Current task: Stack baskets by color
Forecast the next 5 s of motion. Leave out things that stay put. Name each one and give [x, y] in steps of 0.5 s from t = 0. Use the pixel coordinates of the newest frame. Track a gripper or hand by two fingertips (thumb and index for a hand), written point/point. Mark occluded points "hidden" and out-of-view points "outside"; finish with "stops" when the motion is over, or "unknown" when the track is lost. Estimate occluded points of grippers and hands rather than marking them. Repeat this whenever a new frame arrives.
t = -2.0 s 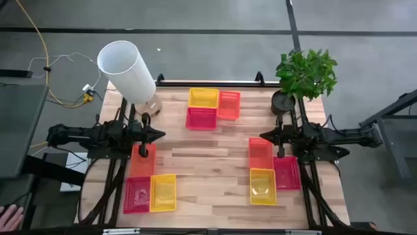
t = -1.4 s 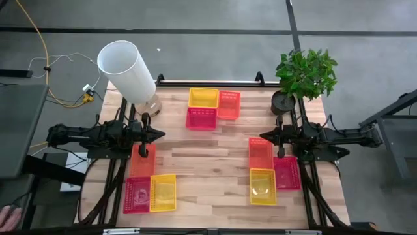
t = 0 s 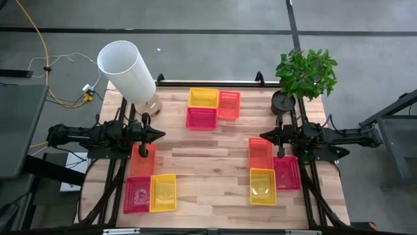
orange plastic basket: [143, 161] [143, 161] [143, 161] [143, 161] [143, 161] [143, 161] [143, 160] [167, 145] [197, 126] [227, 108] [228, 106]
human hand: outside outside outside outside outside outside outside outside outside [210, 224]/[203, 230] [211, 217]/[211, 226]
robot's left gripper: [165, 134]/[165, 134] [165, 134]/[165, 134] [160, 125]/[160, 125] [172, 129]/[172, 134] [151, 142]/[152, 150] [146, 142]/[145, 150] [148, 146]/[147, 149] [155, 127]/[155, 127] [200, 95]/[200, 95] [231, 90]/[231, 90] [231, 88]/[231, 88]

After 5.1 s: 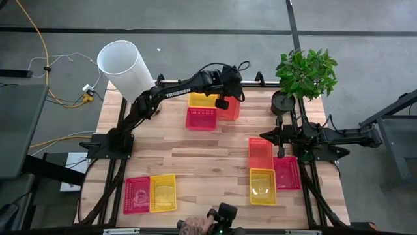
robot's left gripper: [232, 89]/[232, 89] [233, 88]/[232, 90] [235, 84]/[233, 91] [228, 91]/[228, 98] [198, 113]/[199, 118] [177, 116]/[176, 121] stops
robot's right gripper: [259, 135]/[259, 135] [259, 135]/[259, 135] [259, 135]/[259, 135] [259, 135]/[259, 135] [259, 135]/[259, 135] [259, 135]/[259, 135] [259, 135]/[259, 135] [270, 121]/[270, 121] [257, 122]/[258, 117] [247, 130]/[249, 121] [243, 134]/[245, 126]

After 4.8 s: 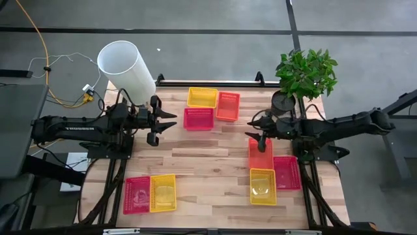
orange plastic basket: [261, 153] [261, 153] [261, 153] [254, 148] [247, 143] [240, 134] [229, 111] [228, 105] stops
robot's right gripper: [245, 133]/[247, 124] [243, 133]/[245, 125] [250, 143]/[251, 135] [258, 144]/[260, 136] [259, 143]/[259, 142] [237, 113]/[237, 113] [226, 89]/[226, 89] [230, 89]/[230, 89] [230, 93]/[230, 93] [230, 93]/[230, 93] [232, 98]/[233, 90]

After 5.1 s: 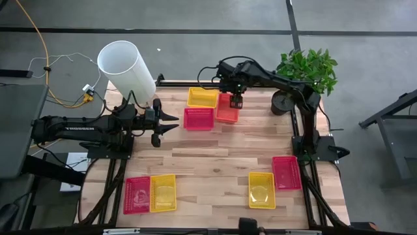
pink plastic basket: [137, 195] [137, 195] [137, 195] [137, 195] [137, 195] [137, 195] [137, 194] [135, 186] [156, 156] [180, 127] [193, 118]
robot's left gripper: [179, 119]/[179, 125] [179, 121]/[179, 126] [180, 119]/[180, 123] [181, 121]/[181, 126] [162, 155]/[161, 159] [141, 175]/[140, 180] [138, 175]/[138, 180] [136, 173]/[135, 174] [149, 142]/[149, 142] [166, 115]/[166, 115] [183, 114]/[183, 114]
robot's right gripper: [235, 99]/[236, 90] [247, 126]/[248, 120] [233, 134]/[234, 127] [233, 134]/[234, 126] [234, 134]/[234, 126] [234, 134]/[234, 127] [234, 134]/[235, 126] [234, 133]/[235, 126] [234, 133]/[235, 126] [234, 133]/[235, 126] [235, 126]/[236, 119]

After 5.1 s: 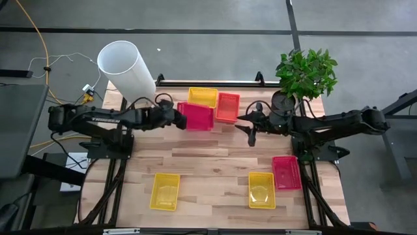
pink plastic basket: [195, 116] [197, 123] [198, 127] [200, 131] stops
pink plastic basket: [199, 119] [197, 123] [199, 127] [199, 131] stops
robot's left gripper: [182, 114]/[182, 114] [186, 120]/[186, 120] [186, 123]/[186, 123] [187, 120]/[190, 123] [187, 117]/[188, 125] [178, 124]/[178, 131] stops
robot's right gripper: [235, 125]/[237, 118] [236, 126]/[238, 119] [236, 126]/[238, 119] [236, 126]/[238, 119] [235, 132]/[236, 126] [234, 132]/[235, 125] [235, 139]/[235, 132] [271, 158]/[272, 152] [284, 162]/[285, 156] [281, 160]/[283, 156] [281, 157]/[282, 152]

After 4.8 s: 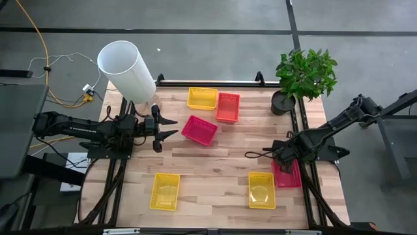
pink plastic basket: [199, 131] [199, 131] [199, 131] [199, 131] [199, 131] [201, 132] [203, 135] [206, 138] stops
pink plastic basket: [199, 131] [199, 131] [199, 131] [199, 131] [199, 131] [201, 133] [203, 136] [206, 139] stops
pink plastic basket: [286, 171] [286, 171] [285, 171] [258, 136] [223, 129] [208, 128] [207, 131] [206, 134] [207, 137] stops
robot's left gripper: [178, 123]/[178, 130] [178, 123]/[178, 130] [178, 123]/[178, 130] [178, 123]/[178, 130] [178, 123]/[178, 130] [176, 116]/[177, 123] stops
robot's right gripper: [283, 157]/[284, 153] [282, 158]/[282, 153] [282, 155]/[282, 154] [270, 125]/[270, 125] [230, 122]/[230, 122] [210, 128]/[210, 128] [214, 134]/[214, 134] [219, 131]/[219, 131] [220, 134]/[220, 134] [221, 132]/[223, 131] [221, 129]/[225, 123]

